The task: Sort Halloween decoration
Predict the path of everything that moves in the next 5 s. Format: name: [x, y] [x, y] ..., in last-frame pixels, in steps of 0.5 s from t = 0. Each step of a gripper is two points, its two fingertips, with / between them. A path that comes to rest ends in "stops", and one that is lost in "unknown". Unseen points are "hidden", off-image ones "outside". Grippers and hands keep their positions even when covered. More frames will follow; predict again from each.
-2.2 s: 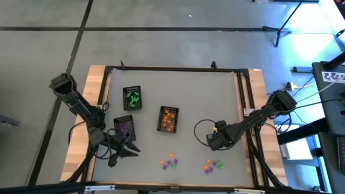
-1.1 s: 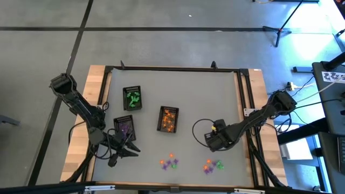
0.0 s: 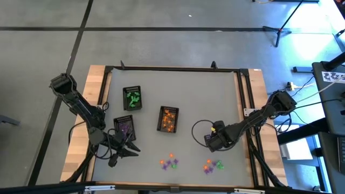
orange pumpkin decoration: hidden hidden [192, 127] [169, 121] stops
robot's right gripper: [217, 138]/[217, 138] [216, 138]/[216, 138] [192, 129]/[192, 129] [170, 120]/[170, 120] [169, 128]/[172, 126] [184, 135]/[187, 133] [205, 134]/[209, 132] [207, 133]/[211, 132] [208, 139]/[212, 138] stops

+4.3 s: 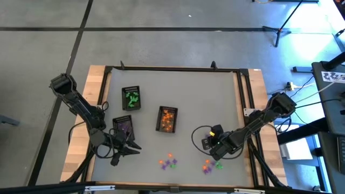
robot's left gripper: [141, 150]/[140, 153] [141, 149]/[140, 153] [141, 149]/[140, 153] [141, 149]/[140, 153] [140, 151]/[139, 154] [134, 151]/[132, 154] [121, 148]/[119, 152] [123, 138]/[122, 141] [122, 129]/[123, 130] [125, 129]/[126, 131] [135, 131]/[136, 133]
robot's right gripper: [207, 139]/[211, 138] [209, 138]/[212, 138] [205, 136]/[209, 135] [208, 136]/[209, 136] [195, 136]/[195, 136] [176, 135]/[176, 135] [147, 134]/[147, 133] [140, 134]/[140, 133] stops

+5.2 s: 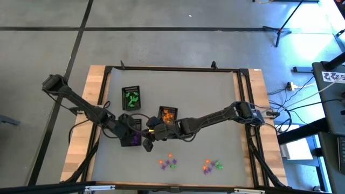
robot's left gripper: [136, 132]/[136, 134] [133, 130]/[133, 133] [122, 136]/[122, 140] [120, 139]/[119, 143] [122, 140]/[121, 143] [129, 151]/[128, 154] [127, 165]/[124, 168] [126, 150]/[124, 153] [129, 146]/[128, 149] stops
robot's right gripper: [140, 133]/[140, 132] [140, 133]/[140, 132] [135, 131]/[136, 130] [132, 135]/[135, 131] [152, 144]/[156, 138] [196, 157]/[201, 152] [207, 172]/[212, 168] [207, 170]/[212, 165] [207, 164]/[212, 160] [207, 162]/[212, 158] [212, 169]/[217, 166]

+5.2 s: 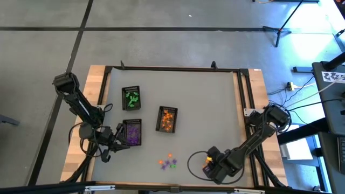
purple spider decoration: hidden hidden hidden hidden [162, 142] [141, 138] [135, 140] stops
robot's left gripper: [131, 145]/[130, 148] [131, 145]/[130, 148] [131, 144]/[130, 147] [132, 141]/[132, 144] [133, 139]/[132, 142] [132, 137]/[131, 140] [132, 134]/[132, 137] [132, 134]/[132, 137] [131, 137]/[130, 140] stops
robot's right gripper: [211, 166]/[216, 162] [212, 164]/[215, 162] [212, 161]/[212, 161] [196, 155]/[196, 155] [164, 141]/[164, 141] [142, 137]/[142, 137] [139, 141]/[139, 140] [137, 143]/[139, 138] [153, 146]/[155, 142] [190, 168]/[193, 164] [208, 166]/[212, 162]

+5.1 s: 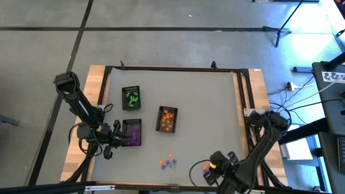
green decoration: hidden hidden hidden hidden hidden [165, 136] hidden [146, 144] stops
robot's left gripper: [131, 138]/[130, 141] [131, 138]/[130, 141] [131, 138]/[130, 141] [132, 138]/[131, 141] [132, 137]/[132, 140] [132, 139]/[132, 142] [139, 146]/[138, 149] [144, 143]/[144, 150] [146, 140]/[148, 150] stops
robot's right gripper: [210, 165]/[214, 162] [222, 165]/[227, 164] [218, 161]/[222, 160] [220, 160]/[221, 159] [210, 152]/[211, 151] [172, 141]/[173, 140] [153, 136]/[154, 136] [146, 146]/[146, 145] stops

